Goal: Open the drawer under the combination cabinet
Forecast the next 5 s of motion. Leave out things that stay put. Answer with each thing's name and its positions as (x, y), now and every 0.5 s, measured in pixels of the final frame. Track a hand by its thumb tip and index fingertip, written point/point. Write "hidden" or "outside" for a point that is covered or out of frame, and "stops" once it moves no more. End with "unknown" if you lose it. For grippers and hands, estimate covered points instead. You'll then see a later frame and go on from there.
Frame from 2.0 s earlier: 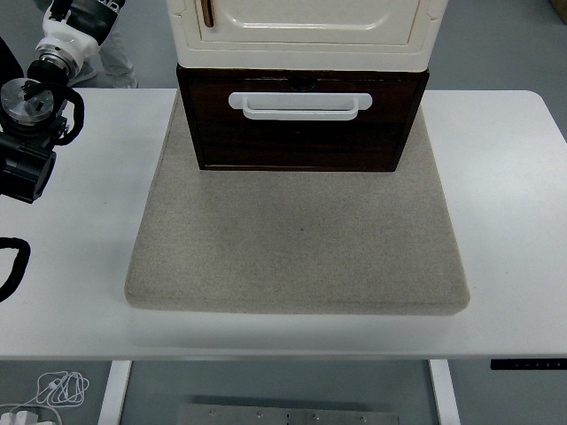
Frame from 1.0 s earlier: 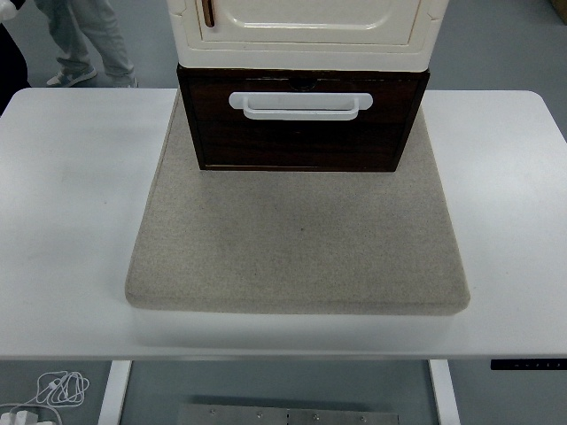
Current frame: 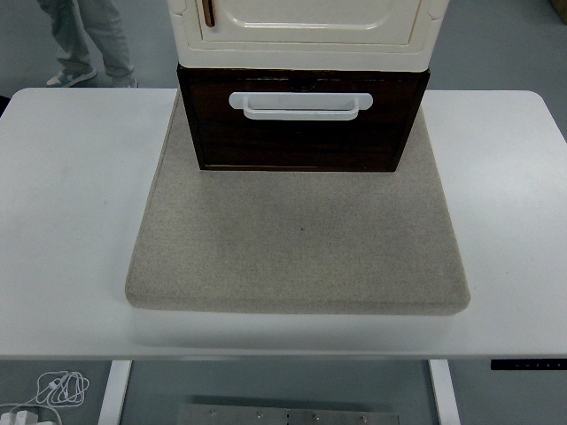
black and white robot hand: outside outside (258, 107)/(338, 24) (249, 140)/(314, 85) (238, 134)/(297, 78) (239, 142)/(289, 85) (255, 152)/(299, 100) (266, 150)/(308, 96) (274, 153)/(315, 100) (277, 156)/(317, 102) (286, 162)/(324, 109)

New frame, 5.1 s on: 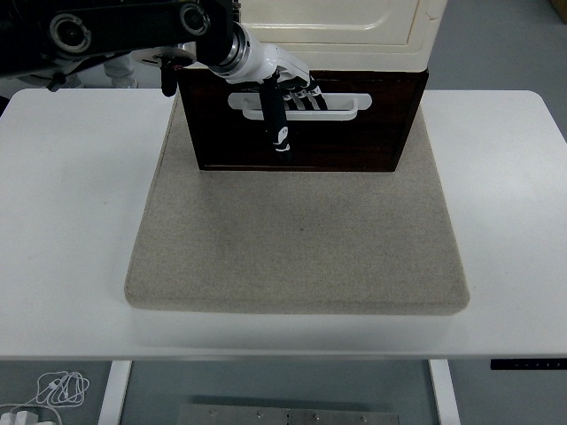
dark wooden drawer with white handle: (302, 101) (302, 103) (302, 110) (302, 114) (302, 119) (302, 122) (302, 123) (302, 122) (302, 123) (302, 125) (303, 129)
black and white robot hand: (288, 163)/(325, 111) (288, 166)/(326, 114) (292, 176)/(337, 125) (286, 185)/(334, 135) (282, 195)/(334, 146) (274, 201)/(330, 153) (268, 202)/(326, 154) (268, 199)/(326, 150) (268, 199)/(324, 150) (264, 205)/(322, 158) (261, 214)/(324, 169)

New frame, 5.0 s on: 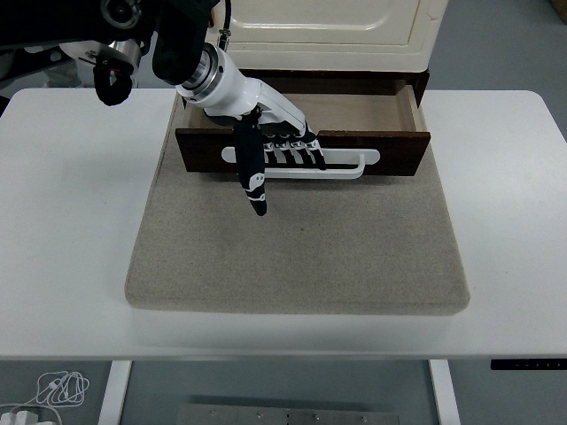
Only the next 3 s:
black and white robot hand: (261, 214)/(323, 169) (265, 216)/(331, 171) (343, 80)/(416, 8) outside outside outside outside

